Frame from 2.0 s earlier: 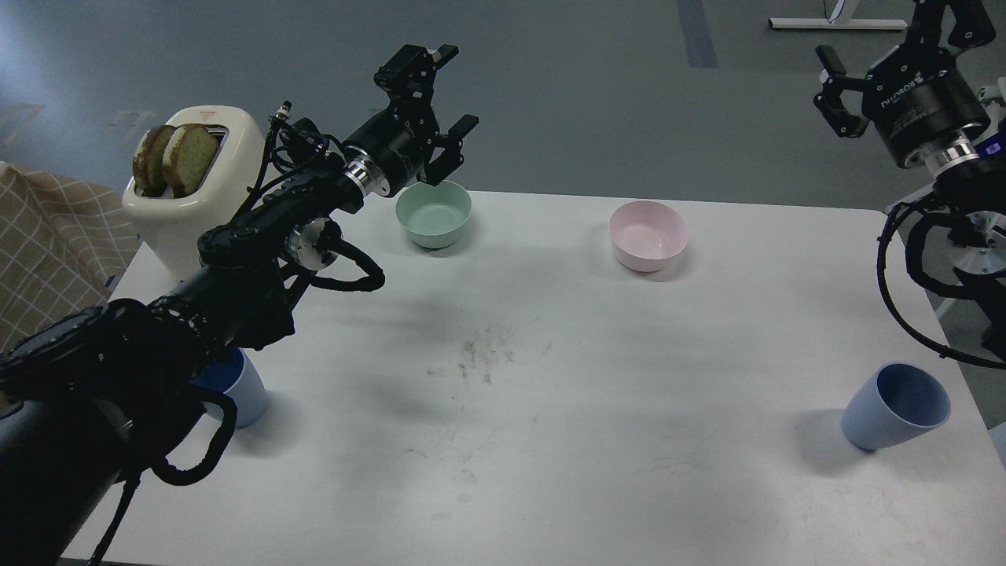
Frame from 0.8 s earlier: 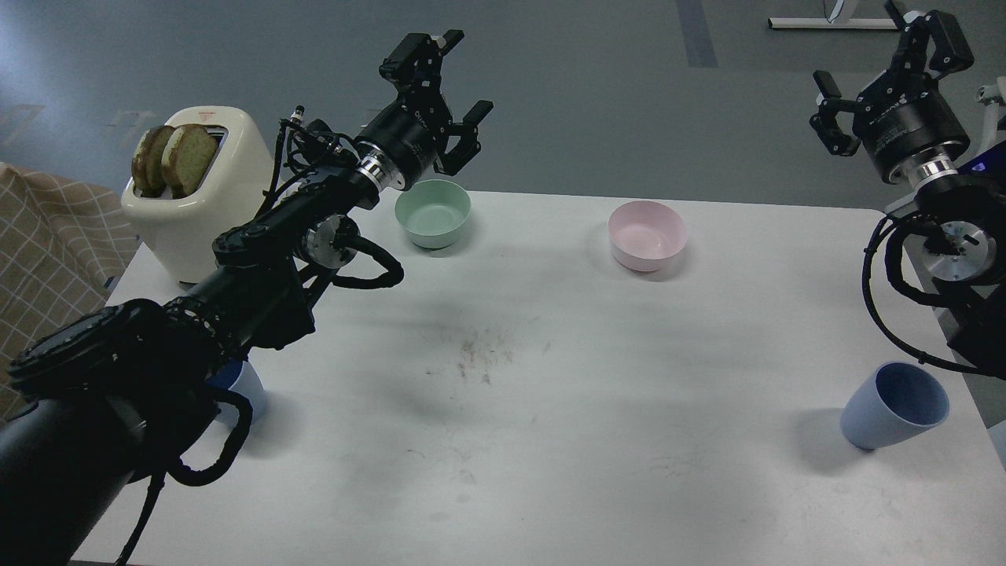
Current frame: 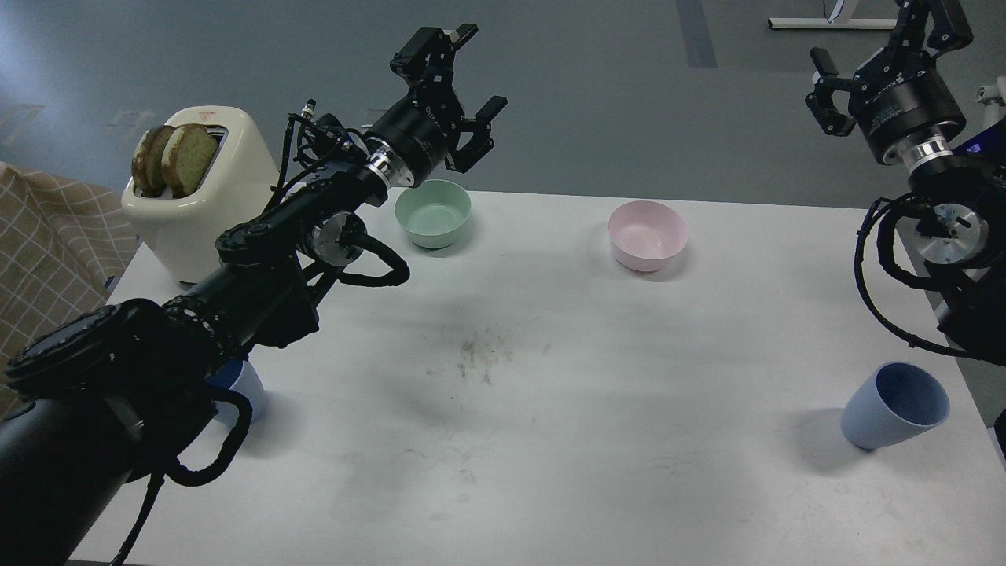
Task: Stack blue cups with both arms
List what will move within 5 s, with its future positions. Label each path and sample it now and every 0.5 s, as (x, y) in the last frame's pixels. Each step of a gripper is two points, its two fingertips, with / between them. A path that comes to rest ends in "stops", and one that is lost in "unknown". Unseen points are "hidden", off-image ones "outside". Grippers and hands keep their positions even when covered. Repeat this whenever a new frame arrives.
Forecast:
blue cup: (222, 385) (222, 385) (222, 385) (222, 385) (222, 385) (222, 385) (222, 385) (222, 385) (225, 371) (235, 352) (388, 237)
robot's left gripper: (472, 31)/(501, 97) (478, 24)/(507, 91) outside/(497, 60) (420, 83)/(381, 82) (205, 283)/(154, 249) (200, 341)/(151, 311) (210, 361)/(171, 338) (214, 363)/(187, 348) (204, 368)/(204, 368) (210, 323)/(210, 323) (356, 210)/(356, 210)
robot's right gripper: outside/(822, 44) outside/(825, 34) outside/(838, 28) outside/(871, 37) outside/(872, 44) outside/(873, 51) outside/(880, 55) outside/(884, 57) outside/(886, 59) outside/(885, 59) outside

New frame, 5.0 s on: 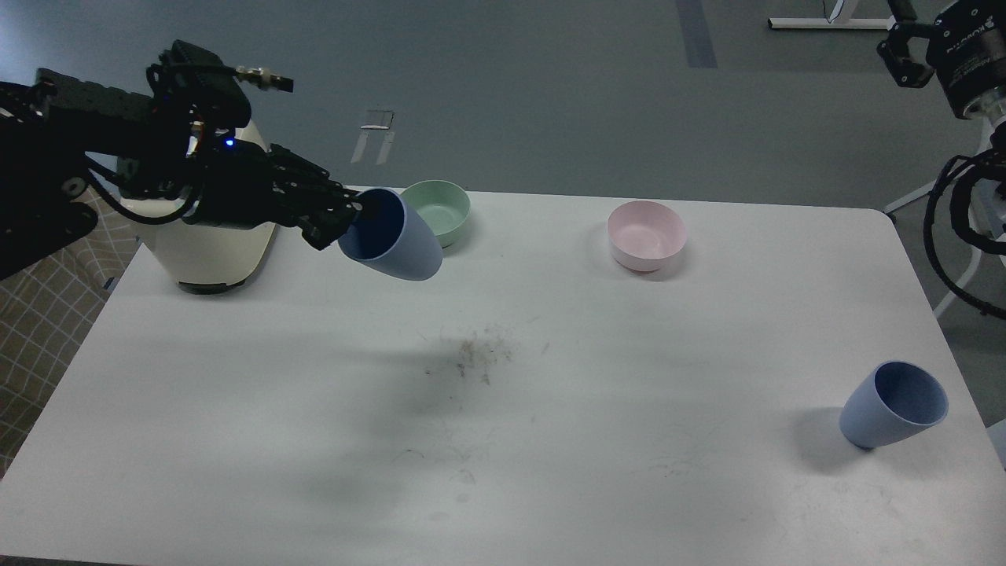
blue cup: (391, 234) (534, 307) (546, 355) (532, 369) (541, 369) stops
robot's left gripper: (361, 210)/(361, 210) (520, 270)/(520, 270) (545, 327)/(545, 327) (532, 348)/(530, 341) (537, 364)/(530, 330) (549, 307)/(532, 246) outside outside outside stops
robot's right gripper: outside outside outside outside outside outside outside/(990, 56) outside (978, 384)/outside (919, 385)/(972, 379) (900, 396)/(913, 395)

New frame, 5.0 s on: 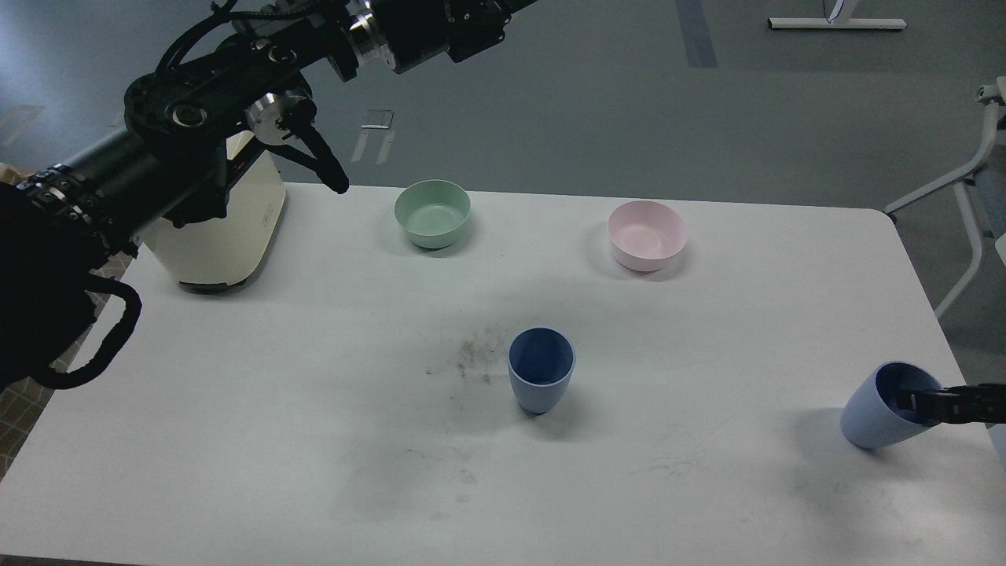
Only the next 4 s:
blue cup: (890, 406) (880, 344) (746, 197) (583, 267) (571, 299) (560, 330) (539, 347) stops
robot's left gripper: outside outside outside outside outside outside outside outside outside/(456, 41)
robot's right gripper: (901, 396)/(913, 395) (904, 333)/(904, 333) (760, 183)/(760, 183) (598, 242)/(598, 242) (567, 295)/(567, 295) (564, 310)/(567, 304) (561, 317)/(581, 284) (667, 76)/(726, 64) outside/(771, 48)

